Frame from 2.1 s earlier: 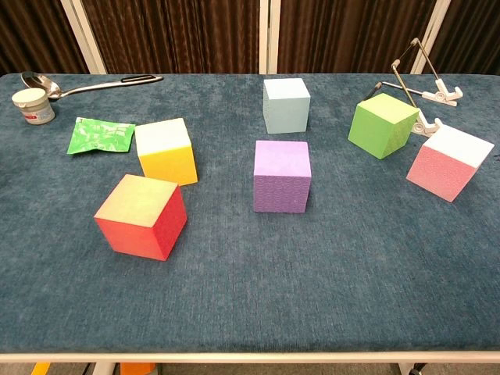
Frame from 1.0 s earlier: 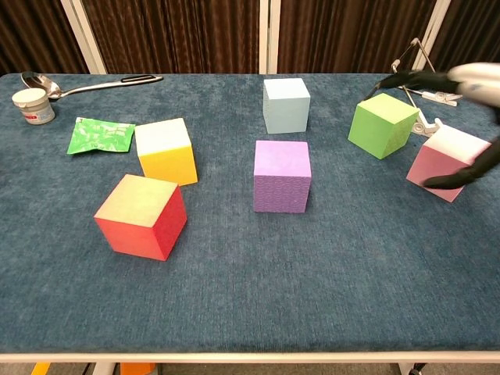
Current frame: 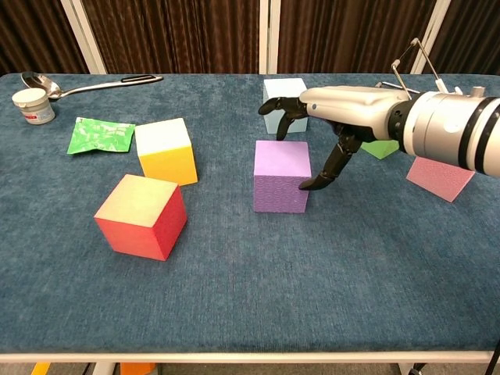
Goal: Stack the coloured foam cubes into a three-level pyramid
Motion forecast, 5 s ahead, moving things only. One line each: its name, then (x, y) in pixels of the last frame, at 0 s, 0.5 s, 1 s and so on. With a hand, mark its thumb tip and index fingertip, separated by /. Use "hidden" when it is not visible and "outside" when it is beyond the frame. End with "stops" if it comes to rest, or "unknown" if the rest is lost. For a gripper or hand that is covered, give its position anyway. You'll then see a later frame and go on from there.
purple foam cube: (281, 177) (280, 170) (292, 161) stops
yellow foam cube: (166, 152) (166, 152) (166, 152) (166, 152) (166, 152) (167, 152) (175, 149) (204, 139) (228, 142) (234, 152) (237, 156)
right robot hand: (300, 187)/(260, 112) (297, 182)/(257, 109) (308, 171)/(268, 102) (313, 179)/(266, 106) (256, 170)/(208, 100) (189, 168)/(142, 103) (168, 154)/(129, 87) (197, 141)/(160, 74) (219, 144)/(191, 77) (225, 154)/(197, 86) (229, 160)/(200, 90)

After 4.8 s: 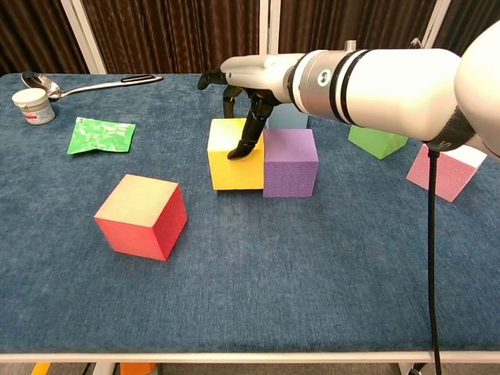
yellow foam cube: (237, 154) (237, 160) (239, 163) stops
pink foam cube: (449, 163) (449, 163) (449, 163) (449, 163) (449, 163) (449, 163) (449, 163) (449, 163) (451, 163) (443, 158) (415, 158)
right robot hand: (229, 157)/(200, 87) (230, 164)/(200, 95) (231, 168)/(202, 99) (233, 169)/(203, 102) (239, 176)/(204, 105) (321, 108)/(272, 22) (432, 92)/(405, 55) (488, 140)/(434, 93) (486, 178)/(410, 113) (466, 172)/(397, 104) (431, 169)/(376, 99)

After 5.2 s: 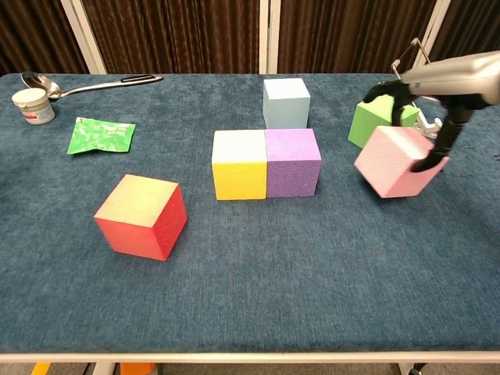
pink foam cube: (401, 161) (360, 160) (360, 162) (348, 158) (345, 158) (345, 159) (344, 158) (343, 156) (344, 159) stops
right robot hand: (412, 170)/(365, 101) (365, 166)/(324, 103) (362, 170)/(326, 107) (345, 165)/(311, 103) (340, 166)/(309, 105) (346, 168)/(311, 109) (354, 167)/(315, 109) (353, 163)/(316, 104) (354, 166)/(319, 106) (351, 168)/(318, 107) (349, 167)/(319, 106)

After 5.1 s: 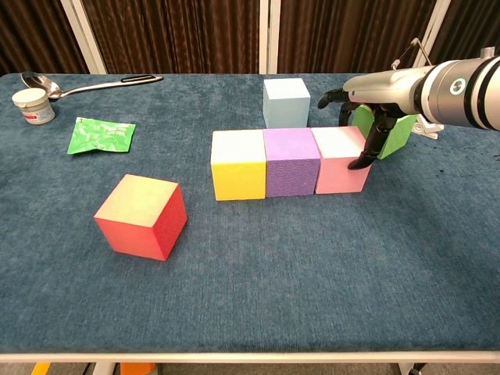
green foam cube: (383, 126) (383, 126) (383, 126) (383, 126) (383, 125) (383, 107) (375, 77) (349, 93) (336, 108) (313, 110) (290, 113)
right robot hand: (349, 167)/(320, 106) (359, 161)/(325, 94) (397, 118)/(354, 46) (421, 125)/(366, 70) (399, 131)/(344, 80) (394, 112)/(343, 56) (385, 77)/(336, 14) (353, 92)/(303, 31) (337, 107)/(288, 49) (313, 110)/(265, 49) (287, 115)/(242, 51)

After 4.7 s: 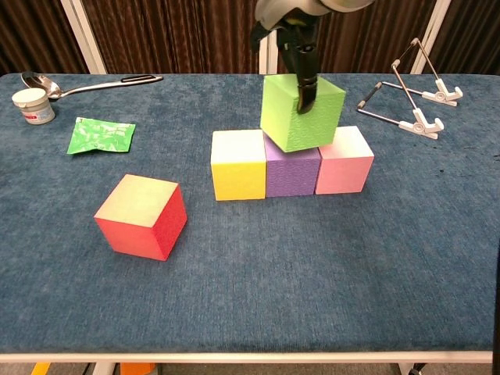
green foam cube: (302, 112) (282, 113) (272, 114) (269, 115) (269, 117) (268, 120) stops
right robot hand: (301, 112)/(254, 49) (278, 117)/(235, 53) (266, 118)/(227, 54) (263, 120)/(226, 55) (262, 122)/(226, 57) (262, 125)/(225, 60) (264, 125)/(226, 58) (270, 110)/(232, 39) (280, 108)/(245, 34) (306, 81)/(280, 17) (316, 77)/(292, 20)

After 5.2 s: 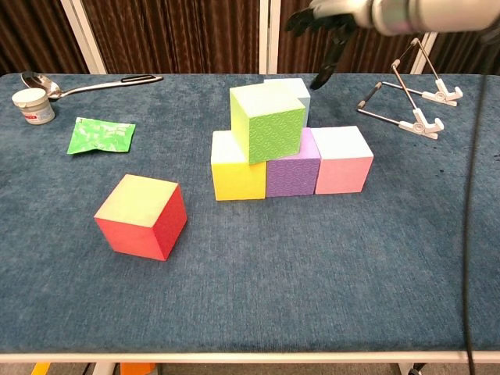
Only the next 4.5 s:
light blue foam cube: (286, 105) (287, 105) (281, 72) (344, 29) (362, 57) (376, 78) (363, 99) (350, 108) (337, 115) (328, 119)
right robot hand: (312, 87)/(287, 29) (296, 101)/(267, 57) (277, 80)/(252, 21) (339, 33)/(306, 0) (358, 65)/(320, 0) (370, 88)/(330, 16) (357, 111)/(319, 35) (344, 119)/(311, 44) (330, 125)/(299, 51) (320, 129)/(290, 56)

